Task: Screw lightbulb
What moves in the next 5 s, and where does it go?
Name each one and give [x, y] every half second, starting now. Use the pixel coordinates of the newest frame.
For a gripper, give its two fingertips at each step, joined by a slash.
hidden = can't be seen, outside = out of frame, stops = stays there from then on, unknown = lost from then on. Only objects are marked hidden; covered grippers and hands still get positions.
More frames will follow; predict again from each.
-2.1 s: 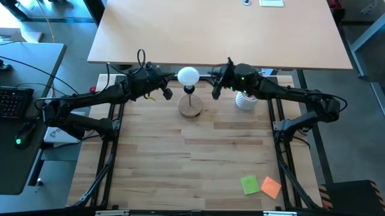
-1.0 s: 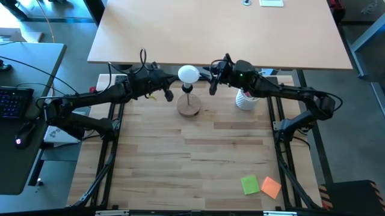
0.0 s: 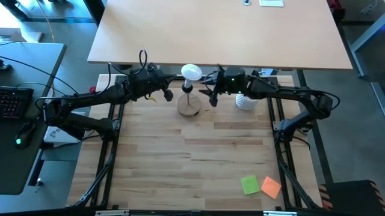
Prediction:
white light bulb: [191, 74] [190, 75] [189, 75] [189, 75] [184, 74] [181, 74] [183, 74] [185, 75] stops
robot's left gripper: [176, 76]/[176, 76] [176, 83]/[176, 83] [177, 87]/[177, 87] [178, 89]/[178, 89] [180, 88]/[182, 92] [182, 84]/[185, 90] [182, 81]/[185, 87] [184, 82]/[187, 88] [186, 86]/[188, 92] [183, 96]/[185, 102] [190, 91]/[193, 97]
robot's right gripper: [200, 90]/[202, 84] [187, 87]/[190, 78] [186, 83]/[187, 78] [186, 85]/[187, 80] [183, 83]/[184, 79] [182, 85]/[182, 80] [183, 84]/[185, 80] [184, 85]/[185, 80] [187, 86]/[187, 81] stops

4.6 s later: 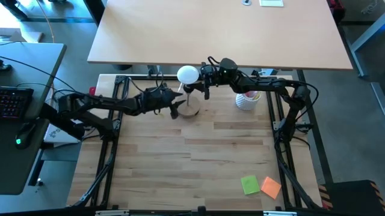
white light bulb: [188, 76] [187, 76] [186, 78] [187, 81] [188, 84] [190, 86] [200, 88] [197, 95] [196, 102] [198, 110] [196, 110]
lamp stand with round wooden base: [188, 103] [189, 103] [191, 103] [192, 105] [193, 108] [194, 110] [195, 113] [196, 119] [196, 125] [196, 133] [195, 135]
robot's left gripper: [183, 95]/[186, 101] [190, 89]/[193, 96] [192, 90]/[194, 95] [194, 95]/[196, 100] [194, 97]/[196, 102] [195, 98]/[197, 103] [196, 103]/[198, 108] [198, 108]/[199, 113] [199, 114]/[199, 119] [199, 123]/[198, 128] [198, 128]/[196, 134]
robot's right gripper: [187, 85]/[187, 80] [187, 86]/[187, 81] [187, 86]/[187, 81] [187, 93]/[186, 87] [186, 96]/[184, 87] [187, 95]/[186, 90] [193, 97]/[191, 91] [190, 105]/[188, 100] [192, 112]/[189, 108] [192, 122]/[189, 117] [192, 126]/[189, 122]

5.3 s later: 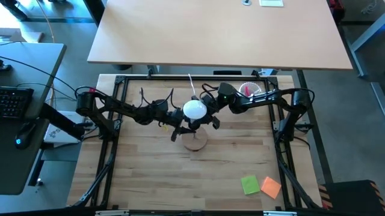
white light bulb: [195, 110] [193, 111] [191, 111] [190, 114] [193, 118] [197, 122] [196, 126] [195, 124] [194, 122] [194, 116] [193, 104]
lamp stand with round wooden base: [195, 136] [193, 135] [192, 134] [192, 136] [191, 139] [189, 143] [189, 146] [190, 146] [192, 144] [194, 136] [194, 126]
robot's left gripper: [198, 126]/[196, 133] [193, 126]/[191, 133] [194, 121]/[195, 129] [196, 127]/[196, 128] [195, 134]/[195, 135] [196, 141]/[196, 142] [196, 142]/[195, 143] [196, 142]/[196, 143] [198, 140]/[197, 142] [200, 130]/[200, 132] [199, 118]/[199, 120]
robot's right gripper: [190, 124]/[187, 120] [187, 121]/[185, 117] [185, 122]/[183, 117] [185, 124]/[183, 119] [189, 132]/[186, 127] [191, 138]/[187, 133] [193, 141]/[187, 135] [193, 134]/[188, 128] [196, 131]/[191, 125] [202, 123]/[199, 115] [206, 117]/[205, 110]

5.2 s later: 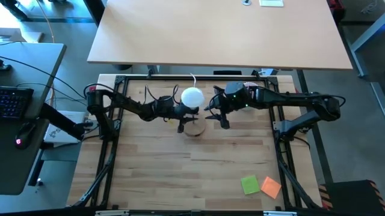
robot's left gripper: [198, 116]/[198, 119] [192, 116]/[191, 122] [177, 102]/[177, 108] [175, 98]/[175, 98] [181, 90]/[181, 90] [183, 93]/[183, 93] [183, 97]/[183, 97] [180, 90]/[180, 90] [183, 95]/[183, 95] [180, 92]/[180, 92] [182, 88]/[182, 88]
robot's right gripper: [206, 118]/[205, 110] [207, 120]/[207, 112] [209, 118]/[209, 111] [214, 108]/[214, 107] [205, 110]/[205, 110] [203, 101]/[203, 101] [204, 94]/[204, 94] [211, 98]/[211, 98] [206, 95]/[206, 95] [210, 94]/[210, 94] [205, 96]/[205, 96]

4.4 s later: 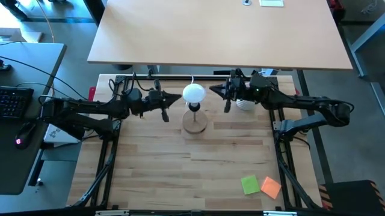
robot's left gripper: [182, 95]/[182, 95] [181, 87]/[181, 87] [183, 97]/[183, 97] [181, 92]/[181, 92] [183, 92]/[183, 92] [184, 100]/[184, 100] [184, 103]/[184, 103] [176, 92]/[176, 92] stops
robot's right gripper: [210, 88]/[210, 88] [206, 98]/[206, 98] [206, 89]/[206, 89] [207, 92]/[207, 92] [204, 97]/[204, 97] [206, 89]/[206, 89] [207, 85]/[207, 85] [203, 85]/[203, 85] [197, 87]/[197, 87] [201, 88]/[201, 88] [202, 92]/[202, 92]

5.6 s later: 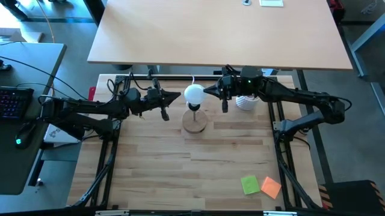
robot's left gripper: [181, 93]/[181, 93] [181, 98]/[181, 98] [184, 103]/[184, 103] [181, 91]/[181, 91] [186, 100]/[186, 100] [182, 93]/[182, 93] [184, 98]/[184, 98] [180, 89]/[180, 89] [184, 104]/[184, 104] [181, 91]/[181, 91] [186, 103]/[186, 103]
robot's right gripper: [204, 92]/[204, 92] [205, 85]/[205, 85] [204, 87]/[204, 87] [212, 98]/[212, 98] [205, 89]/[205, 89] [212, 100]/[212, 100] [205, 90]/[205, 90] [212, 101]/[212, 101] [206, 86]/[206, 86] [207, 101]/[207, 101] [209, 88]/[209, 88]

